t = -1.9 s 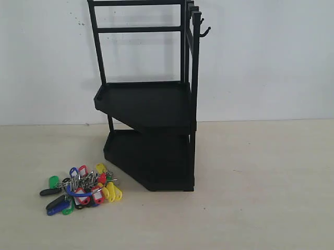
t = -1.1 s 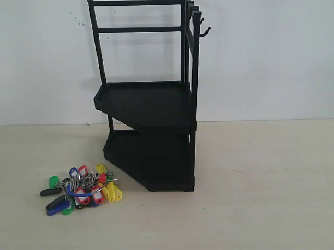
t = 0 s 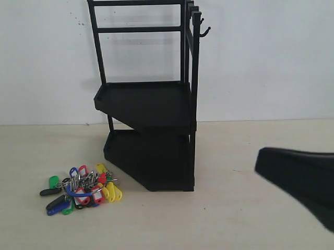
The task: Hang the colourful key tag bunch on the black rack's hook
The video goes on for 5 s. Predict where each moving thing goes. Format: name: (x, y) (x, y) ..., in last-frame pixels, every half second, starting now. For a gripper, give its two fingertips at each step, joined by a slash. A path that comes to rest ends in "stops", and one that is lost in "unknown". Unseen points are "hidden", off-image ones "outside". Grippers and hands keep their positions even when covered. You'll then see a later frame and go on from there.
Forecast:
robot's right gripper: (262, 152)/(262, 152) (234, 178)/(234, 178) (274, 161)/(274, 161) outside outside (108, 212)/(108, 212) (50, 209)/(66, 195) (56, 203)/(71, 184) (68, 200)/(87, 177) (68, 216)/(86, 192) (74, 203)/(76, 201)

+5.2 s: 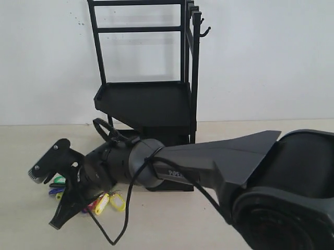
colourful key tag bunch: (87, 193) (86, 186) (70, 164) (81, 174) (91, 183) (114, 177) (161, 141) (273, 64) (307, 44) (239, 64) (221, 68)
robot's right gripper: (73, 197)/(75, 194) (61, 160)/(63, 158) (30, 138)/(33, 135) (37, 126)/(40, 123) (56, 131)/(59, 129) (68, 137)/(71, 135) (145, 79)/(147, 77) outside outside (250, 16)/(253, 15) (223, 32)/(225, 31)

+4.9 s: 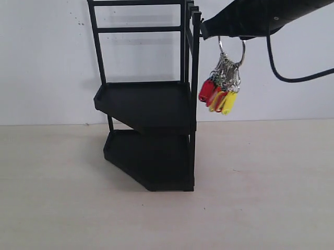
colourful key tag bunch: (223, 68) (210, 70) (208, 74) (206, 77) (201, 79) (199, 79) stops
robot's right gripper: (229, 30)/(231, 29) (215, 31)/(217, 30) (212, 32)/(214, 32) (209, 40)/(211, 40) (195, 42)/(223, 37) (223, 37)/(256, 30) (291, 92)/(291, 92) (288, 102)/(288, 102) (301, 90)/(302, 90) outside outside

